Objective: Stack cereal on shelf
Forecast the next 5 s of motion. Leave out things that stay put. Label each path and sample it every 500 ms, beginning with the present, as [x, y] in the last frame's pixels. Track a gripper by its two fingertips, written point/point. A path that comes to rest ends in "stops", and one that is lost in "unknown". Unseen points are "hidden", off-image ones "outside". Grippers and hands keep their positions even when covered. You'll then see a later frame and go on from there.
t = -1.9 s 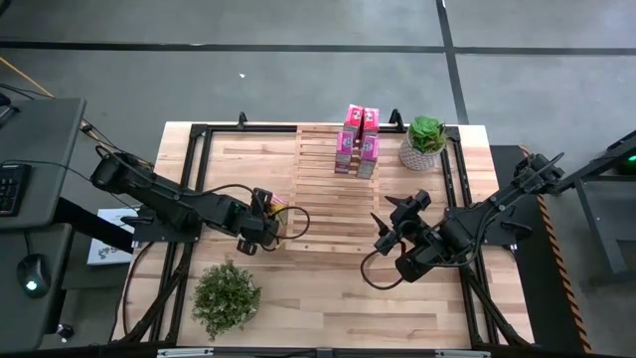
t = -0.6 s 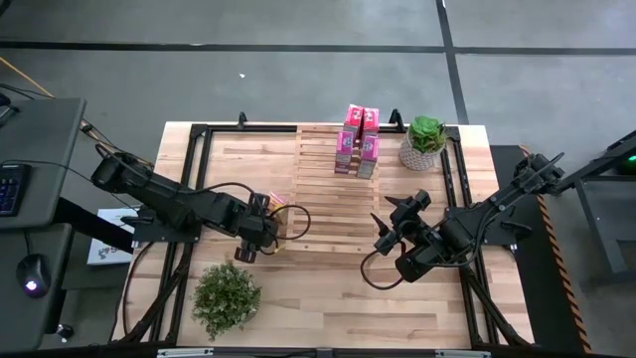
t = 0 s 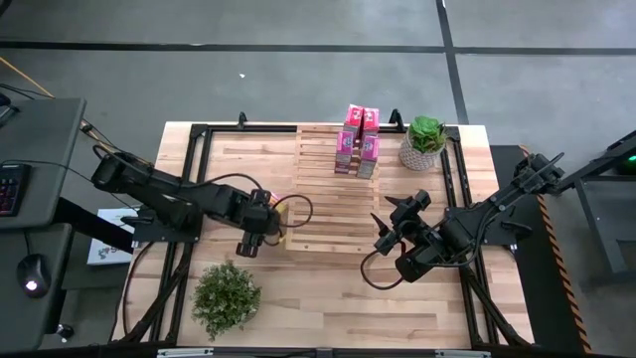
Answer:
yellow cereal box: [268, 228] [268, 228] [268, 228] [268, 228] [268, 228] [272, 219] [295, 204] [329, 189] [332, 188] stops
robot's left gripper: [269, 220]/[265, 235] [263, 219]/[260, 234] [262, 221]/[258, 236] [263, 219]/[259, 234] [264, 218]/[261, 232] [263, 226]/[261, 231] [273, 183]/[273, 190] [322, 180]/[321, 186] [335, 188]/[333, 197] [339, 180]/[336, 196] [308, 180]/[308, 200]

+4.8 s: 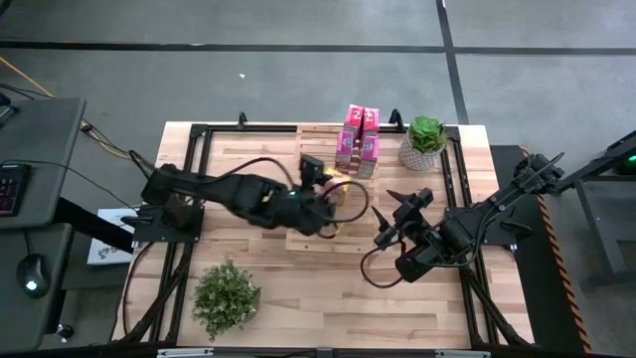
robot's left gripper: [332, 175]/[329, 193] [283, 191]/[286, 211] [274, 202]/[277, 221] [270, 205]/[273, 225] stops
robot's right gripper: [371, 207]/[386, 192] [371, 207]/[385, 193] [369, 199]/[384, 186] [363, 203]/[381, 184] [373, 206]/[389, 187] [378, 219]/[380, 194] [363, 211]/[370, 188] [345, 206]/[358, 183] [338, 195]/[353, 176] [335, 197]/[348, 178] [337, 193]/[346, 180]

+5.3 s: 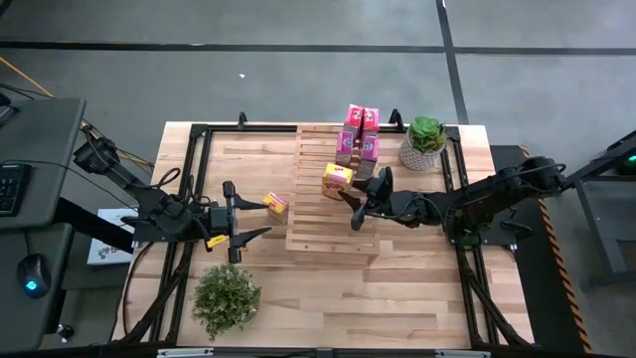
yellow cereal box: [337, 182] [348, 191] [363, 189] [368, 196] [374, 203] [379, 203] [383, 190] [382, 194] [365, 200] [361, 194] [366, 191]
robot's right gripper: [339, 191]/[345, 182] [348, 200]/[354, 191] [363, 200]/[372, 193] [365, 202]/[374, 195] [378, 228]/[385, 218] [379, 217]/[386, 206] [383, 202]/[392, 192] [391, 203]/[400, 194] [364, 213]/[374, 205] [363, 204]/[373, 198] [366, 200]/[376, 195]

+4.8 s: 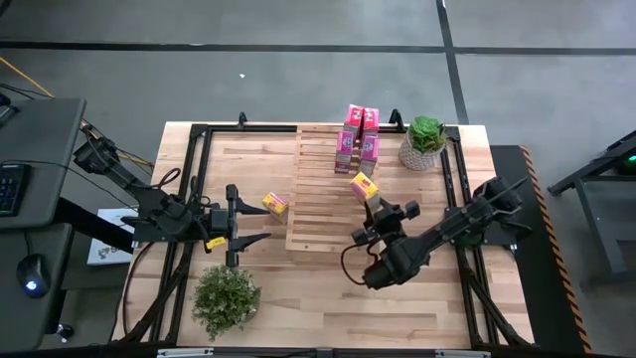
robot's right gripper: [366, 202]/[376, 196] [365, 201]/[379, 194] [363, 201]/[382, 191] [368, 208]/[387, 197] [363, 220]/[379, 206] [376, 224]/[390, 209] [382, 209]/[394, 196] [401, 196]/[401, 195] [384, 188]/[384, 188] [377, 182]/[377, 182] [378, 195]/[378, 195]

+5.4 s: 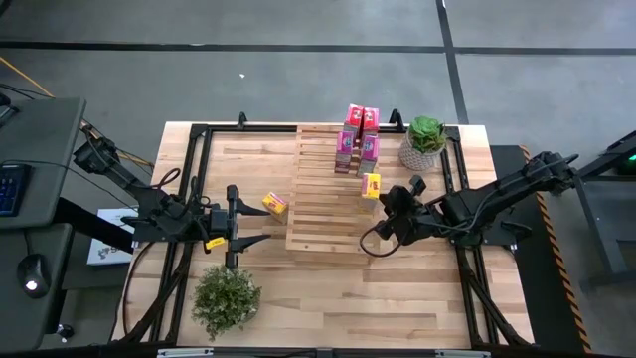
robot's left gripper: [271, 215]/[271, 235] [271, 215]/[271, 235] [271, 215]/[271, 235] [271, 215]/[271, 235] [271, 215]/[271, 235] [271, 215]/[271, 235] [271, 215]/[271, 235] [273, 211]/[275, 230] [272, 187]/[273, 205] [269, 184]/[269, 203] [277, 186]/[275, 204]
robot's right gripper: [377, 196]/[377, 196] [377, 194]/[377, 194] [376, 197]/[376, 197] [374, 197]/[374, 197] [375, 197]/[375, 197] [375, 202]/[375, 202] [398, 197]/[398, 197] [395, 206]/[395, 206] [389, 203]/[389, 203] stops

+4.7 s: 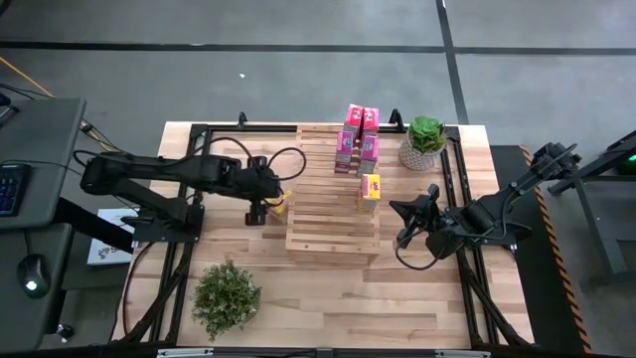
yellow cereal box: [277, 208] [277, 208] [277, 208] [277, 208] [277, 208] [276, 204] [268, 184] [284, 177] [331, 205] [340, 201] [338, 198]
robot's left gripper: [274, 184]/[273, 203] [277, 187]/[275, 206] [272, 180]/[271, 205] [275, 189]/[270, 213] [278, 192]/[272, 214] [276, 196]/[273, 210] [252, 187]/[250, 196] [270, 170]/[271, 182] [320, 195]/[317, 207] [328, 188]/[325, 198] [329, 182]/[325, 197]

